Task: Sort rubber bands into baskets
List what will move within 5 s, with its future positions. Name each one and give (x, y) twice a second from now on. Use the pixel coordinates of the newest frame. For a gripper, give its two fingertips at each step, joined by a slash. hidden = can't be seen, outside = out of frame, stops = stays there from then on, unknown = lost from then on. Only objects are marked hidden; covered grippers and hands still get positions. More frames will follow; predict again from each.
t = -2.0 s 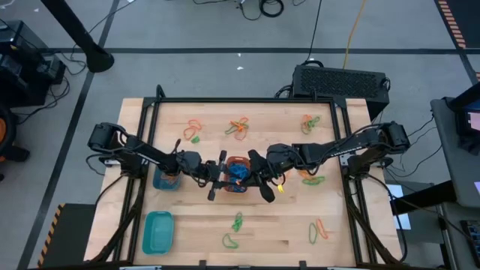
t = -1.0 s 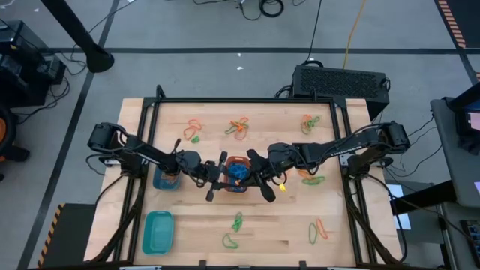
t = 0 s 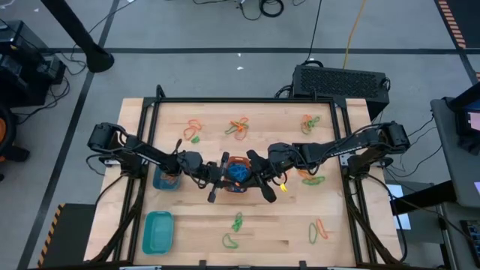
orange rubber band: (237, 184) (239, 180) (227, 184) (207, 179) (187, 173) (175, 170) (174, 170) (173, 171) hidden hidden hidden
robot's left gripper: (242, 185)/(242, 185) (242, 185)/(242, 185) (228, 183)/(228, 183) (196, 176)/(196, 176) (169, 166)/(169, 167) (167, 168)/(169, 171) (164, 173)/(167, 179) (182, 151)/(185, 157) (231, 174)/(230, 182) (236, 185)/(234, 193) (235, 186)/(233, 194)
robot's right gripper: (239, 187)/(239, 187) (242, 182)/(240, 176) (257, 191)/(254, 182) (259, 202)/(255, 192) (257, 203)/(253, 194) (258, 204)/(253, 194) (258, 203)/(253, 194) (256, 199)/(252, 189) (275, 212)/(274, 203) (316, 234)/(319, 226) (324, 240)/(329, 233)

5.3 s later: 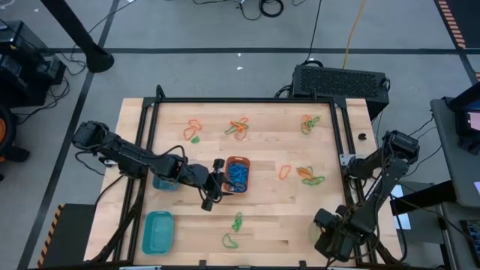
orange rubber band: hidden hidden hidden hidden (286, 224) (264, 231) (253, 235) (252, 235) (252, 235) (252, 235) (249, 220)
robot's left gripper: (235, 186)/(233, 194) (235, 186)/(233, 194) (235, 186)/(233, 194) (237, 190)/(234, 198) (251, 209)/(247, 217) (261, 220)/(257, 228) (255, 229)/(249, 235) (255, 228)/(249, 235) (255, 229)/(249, 236) (252, 232)/(252, 232) (254, 224)/(253, 224)
robot's right gripper: (324, 237)/(329, 230) (323, 236)/(327, 229) (324, 238)/(328, 232) (329, 233)/(329, 233) (298, 225)/(298, 225) (263, 238)/(263, 238) (256, 237)/(256, 237) (256, 237)/(256, 237) (255, 238)/(255, 238) (255, 238)/(255, 238) (257, 236)/(256, 227)

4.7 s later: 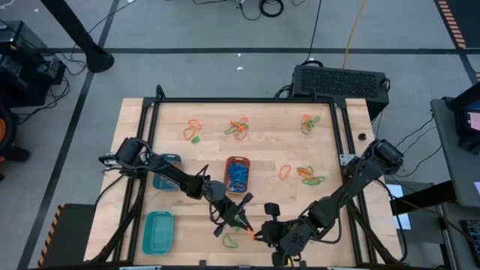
orange rubber band: (251, 235) (247, 210) hidden hidden hidden (174, 175) (173, 175) stops
robot's left gripper: (252, 232)/(252, 232) (248, 206)/(248, 206) (195, 165)/(195, 165) (165, 170)/(165, 171) (164, 166)/(164, 166) (166, 170)/(166, 170) (165, 168)/(166, 173) (173, 158)/(175, 167) (216, 142)/(217, 152) (212, 137)/(213, 145) (212, 138)/(213, 147)
robot's right gripper: (255, 238)/(255, 236) (263, 232)/(262, 220) (258, 216)/(256, 204) (257, 184)/(253, 174) (257, 152)/(256, 142) (254, 146)/(252, 136) (253, 146)/(251, 136) (252, 145)/(251, 136) (272, 135)/(273, 126) (256, 120)/(258, 112) (243, 129)/(245, 122)

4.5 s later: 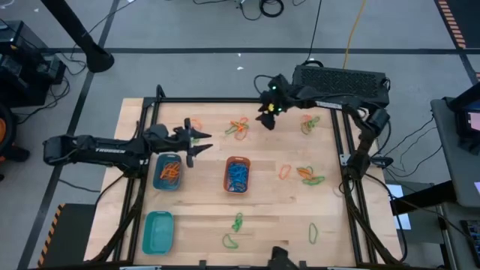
robot's left gripper: (212, 137)/(213, 145) (212, 138)/(213, 147) (212, 138)/(213, 147) (212, 137)/(213, 146) (212, 137)/(213, 145) (212, 138)/(213, 147) (215, 136)/(216, 145) (227, 126)/(230, 131) (232, 123)/(236, 127) stops
robot's right gripper: (256, 120)/(258, 112) (243, 129)/(245, 122) (243, 130)/(245, 123) (245, 131)/(247, 124) (246, 130)/(247, 125) (245, 122)/(245, 122) (241, 115)/(241, 115) (239, 119)/(239, 119) stops

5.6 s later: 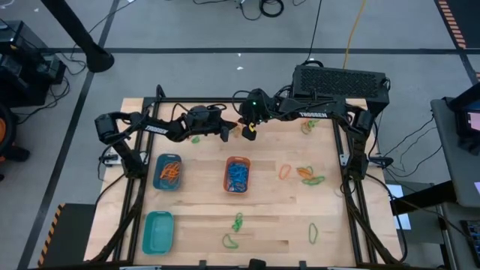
orange rubber band: (237, 128) (236, 128) (212, 144) (188, 161) (173, 170) stops
robot's left gripper: (236, 124)/(236, 125) (235, 125)/(235, 126) (215, 147)/(215, 147) (180, 169)/(180, 169) (170, 174)/(170, 174) (170, 171)/(170, 172) (167, 167)/(172, 172) (177, 150)/(182, 155) (191, 121)/(196, 126) (193, 120)/(198, 125) (197, 124)/(201, 128)
robot's right gripper: (239, 121)/(239, 121) (242, 122)/(243, 117) (244, 130)/(245, 125) (242, 129)/(242, 124) (241, 132)/(241, 126) (240, 133)/(241, 127) (240, 133)/(241, 127) (241, 133)/(241, 127) (248, 137)/(248, 132) stops

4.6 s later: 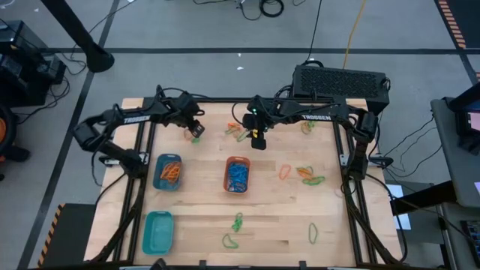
orange rubber band: hidden hidden hidden hidden (187, 119) hidden hidden hidden hidden (173, 174) (170, 175)
robot's left gripper: (193, 121)/(198, 126) (196, 125)/(201, 129) (198, 128)/(200, 130) (200, 126)/(200, 126) (207, 110)/(207, 110) (199, 115)/(199, 115) (185, 149)/(185, 149) (176, 163)/(176, 163) (172, 162)/(174, 164) (180, 164)/(182, 168) (190, 174)/(192, 178)
robot's right gripper: (247, 136)/(247, 131) (246, 136)/(246, 131) (246, 136)/(246, 130) (247, 137)/(247, 131) (249, 138)/(249, 133) (250, 139)/(250, 134) (249, 139)/(249, 134) (248, 140)/(248, 135) (247, 144)/(247, 139) stops

